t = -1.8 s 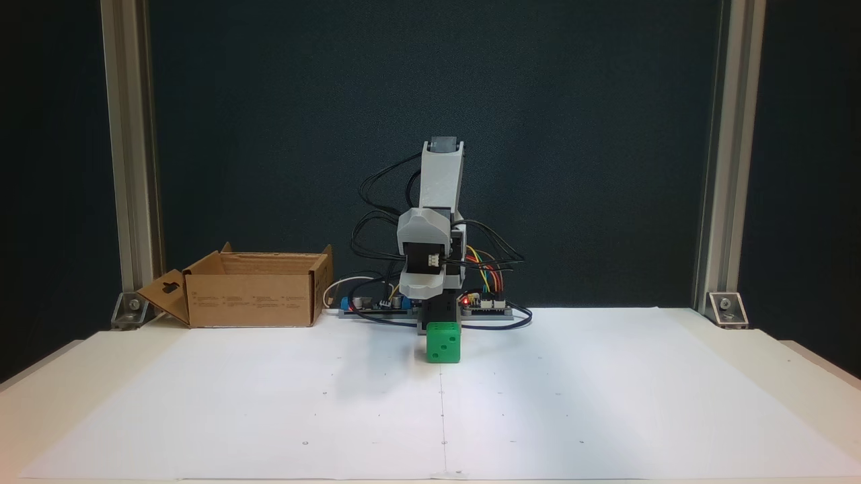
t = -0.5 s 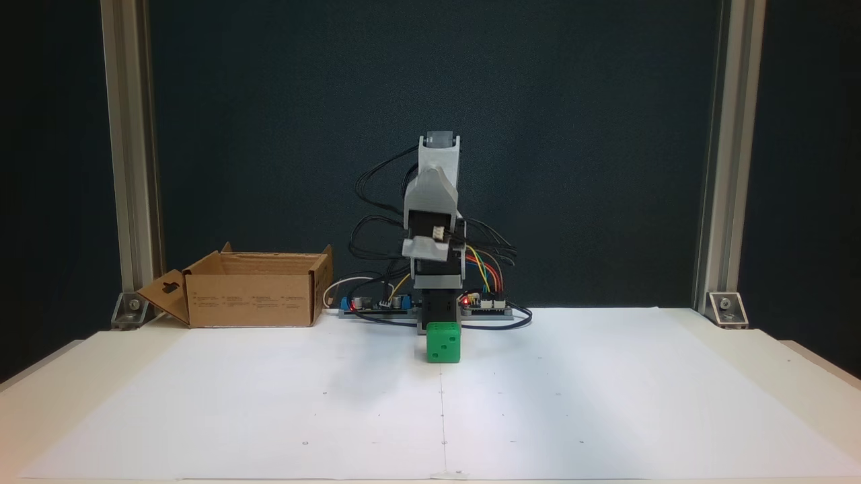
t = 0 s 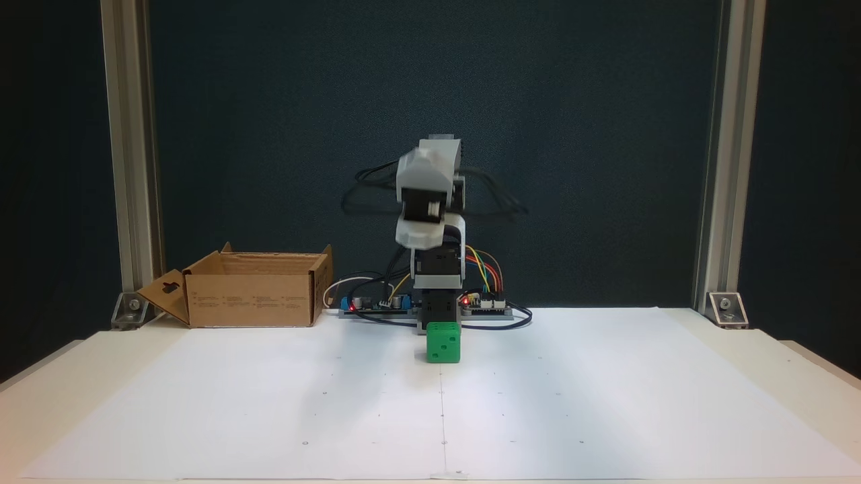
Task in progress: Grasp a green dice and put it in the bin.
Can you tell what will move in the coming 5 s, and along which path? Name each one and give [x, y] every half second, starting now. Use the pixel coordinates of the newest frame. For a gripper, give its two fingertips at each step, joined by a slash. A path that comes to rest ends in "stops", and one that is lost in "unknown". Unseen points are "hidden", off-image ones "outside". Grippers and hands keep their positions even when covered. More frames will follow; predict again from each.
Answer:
gripper: [429, 157]/[426, 220] [411, 235]/[428, 282] [417, 199]/[434, 242] [435, 249]/[446, 265] [441, 265]/[449, 270] [427, 285]/[438, 280] [434, 296]/[441, 287] [434, 320]/[442, 309] [435, 324]/[442, 312] [445, 333]/[447, 317] [444, 343]/[447, 327]

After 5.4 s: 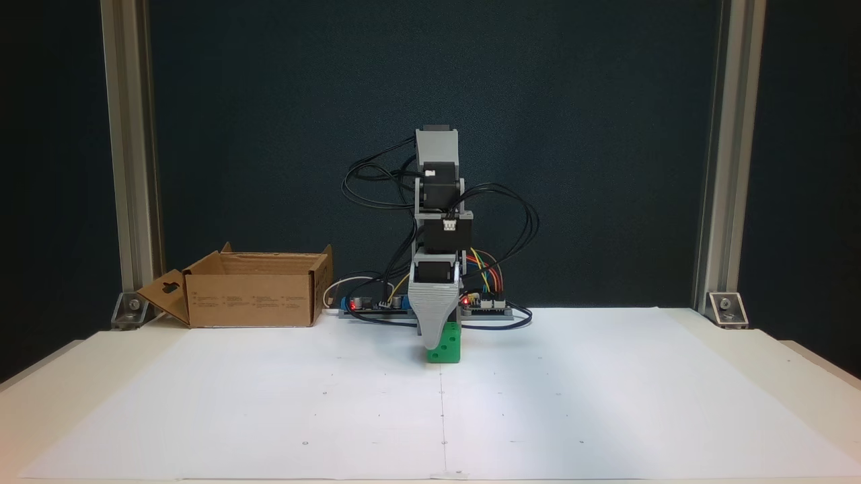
green dice: [443, 343] [443, 343] [443, 343] [443, 343] [436, 294] [410, 240] [357, 231] [292, 239] [249, 251] hidden hidden
gripper: [440, 353]/[444, 334] [439, 363]/[444, 343] [441, 368]/[445, 346] [446, 365]/[447, 352] [442, 343]/[445, 336] [421, 242]/[428, 247] [327, 228]/[346, 235] [269, 237]/[291, 243] [227, 250]/[245, 261] [190, 221]/[225, 243] [211, 150]/[248, 196]

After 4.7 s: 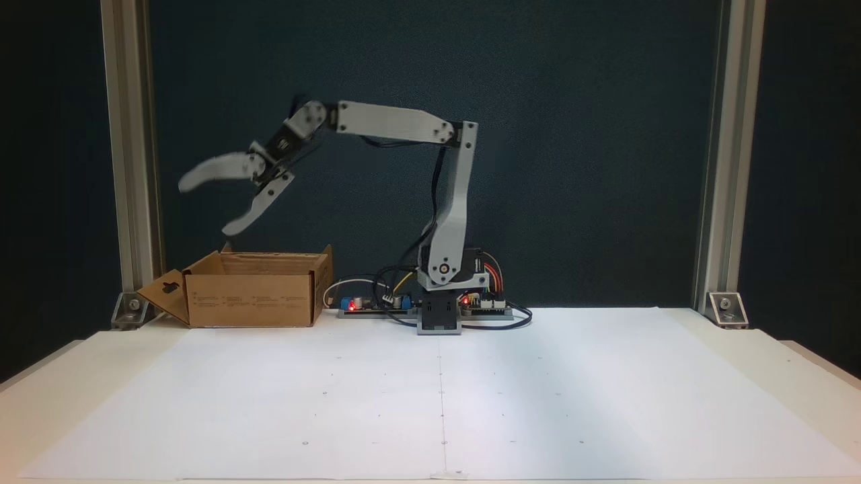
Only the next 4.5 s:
gripper: [175, 190]/[213, 221] [293, 134]/[320, 188] [421, 231]/[426, 271] [425, 134]/[427, 197] [435, 137]/[436, 200] [427, 142]/[428, 204] [419, 149]/[420, 209] [422, 166]/[422, 224] [422, 182]/[423, 240] [423, 193]/[423, 250]

